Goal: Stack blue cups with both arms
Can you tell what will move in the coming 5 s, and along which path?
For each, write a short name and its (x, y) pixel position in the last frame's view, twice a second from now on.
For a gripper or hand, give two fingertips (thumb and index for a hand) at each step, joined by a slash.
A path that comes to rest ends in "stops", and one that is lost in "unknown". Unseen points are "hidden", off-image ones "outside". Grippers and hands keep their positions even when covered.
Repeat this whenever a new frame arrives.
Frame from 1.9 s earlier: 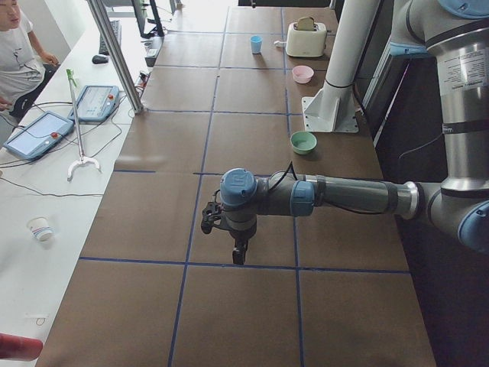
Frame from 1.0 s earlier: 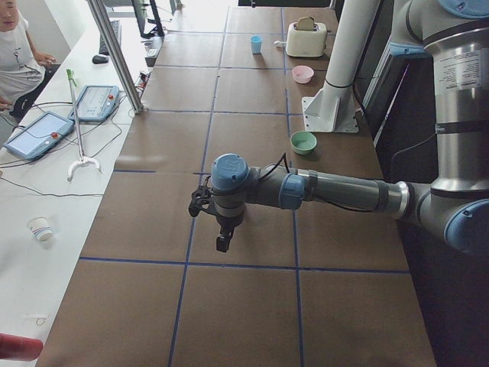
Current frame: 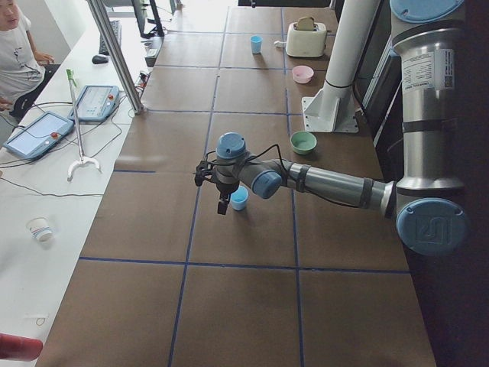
light blue cup: (239, 198) (239, 198) hidden hidden hidden hidden (235, 104) (240, 104) stops
robot's left gripper: (223, 213)/(229, 192) (232, 212)/(236, 193) (236, 220)/(240, 203) (238, 210)/(239, 206) (236, 185)/(236, 184) (227, 136)/(227, 135) (238, 111)/(238, 110) (242, 111)/(242, 110) (240, 114)/(240, 107) (227, 118)/(230, 104) (199, 166)/(209, 149)

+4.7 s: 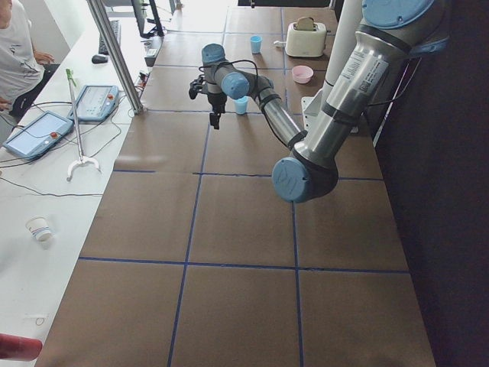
light blue cup: (256, 44) (256, 44) (256, 44) (256, 44) (256, 44) (256, 44) (256, 44) (245, 48) (238, 60) (235, 77) (236, 86)
hand on the left: (9, 103)/(11, 108) outside outside outside outside outside outside (15, 102)/(17, 108) (13, 79)/(13, 83) (9, 37)/(6, 36) outside
hand on the right: (45, 61)/(54, 62) (42, 63)/(49, 65) (38, 65)/(43, 68) (30, 66)/(36, 69) (22, 67)/(28, 71) (15, 68)/(22, 72) (21, 68)/(28, 72) (37, 69)/(43, 72) (45, 69)/(51, 72) (46, 69)/(53, 72) (41, 69)/(47, 72)
robot's left gripper: (217, 130)/(223, 115) (191, 201)/(204, 181) (213, 265)/(224, 238) (216, 266)/(226, 238) (216, 266)/(226, 238) (216, 265)/(226, 238) (216, 265)/(226, 238) (215, 265)/(225, 237) (213, 267)/(221, 238) (209, 265)/(217, 237) (210, 265)/(217, 237)
robot's right gripper: (252, 7)/(250, 2) (249, 8)/(248, 2) (245, 12)/(245, 7) (244, 28)/(244, 22) (252, 36)/(252, 29) (255, 43)/(255, 36) (253, 44)/(253, 42) (248, 45)/(248, 44) (232, 59)/(233, 59) (235, 74)/(235, 73) (238, 89)/(238, 89)

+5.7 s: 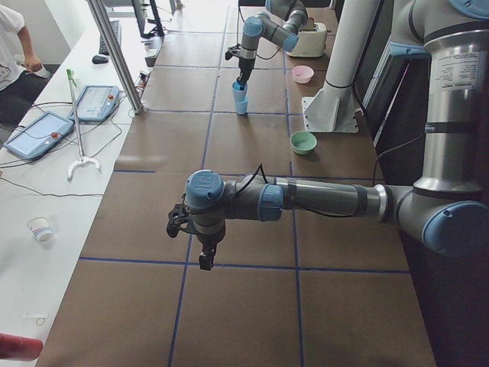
hand on the left: outside outside outside (8, 98)/(8, 105) (11, 98)/(12, 104) (14, 98)/(17, 104) outside outside outside outside (4, 19)/(2, 12)
hand on the right: (28, 69)/(34, 73) (28, 69)/(34, 73) (28, 69)/(34, 73) (29, 68)/(35, 72) (34, 66)/(40, 70) (38, 63)/(44, 67) (33, 60)/(39, 64) (29, 57)/(33, 62) (30, 57)/(34, 61) (36, 59)/(41, 63) (40, 61)/(46, 64)
robot's left gripper: (211, 265)/(218, 238) (210, 265)/(218, 237) (211, 266)/(218, 239) (214, 265)/(221, 238) (218, 271)/(225, 243) (219, 270)/(226, 243) (221, 271)/(228, 243) (226, 273)/(232, 246) stops
robot's right gripper: (241, 90)/(241, 90) (244, 93)/(246, 90) (236, 79)/(241, 71) (224, 43)/(225, 35) (241, 15)/(239, 8) (256, 9)/(253, 3) stops

